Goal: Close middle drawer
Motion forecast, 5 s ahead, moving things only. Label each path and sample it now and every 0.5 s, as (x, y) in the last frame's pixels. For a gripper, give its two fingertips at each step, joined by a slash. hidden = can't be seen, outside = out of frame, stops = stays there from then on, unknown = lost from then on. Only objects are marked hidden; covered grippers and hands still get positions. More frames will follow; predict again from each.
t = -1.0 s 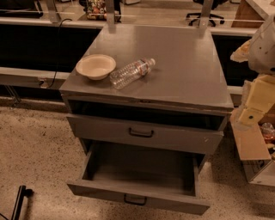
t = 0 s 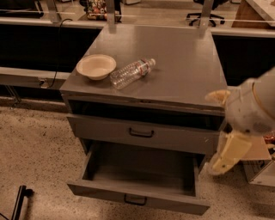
robot gripper: (206, 98)/(212, 173) (203, 106)/(207, 179) (188, 127)/(194, 195) (175, 151)/(183, 214) (173, 156)/(181, 217) (168, 173)/(180, 218) (166, 188)/(175, 218) (164, 202)/(169, 218) (162, 216)/(163, 218) (161, 213)/(162, 216) (160, 211)/(161, 214)

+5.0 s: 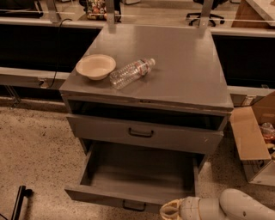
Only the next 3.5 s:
grey drawer with black handle: (138, 180) (139, 177) (140, 173) (141, 169) (141, 162) (142, 157) (143, 153) (142, 152)
robot gripper: (160, 211)/(161, 214) (162, 212)/(163, 215) (164, 212)/(164, 215) (164, 210)/(164, 213) (160, 199)/(161, 202) (157, 189)/(157, 192) (155, 178)/(155, 181) (156, 177)/(156, 180)

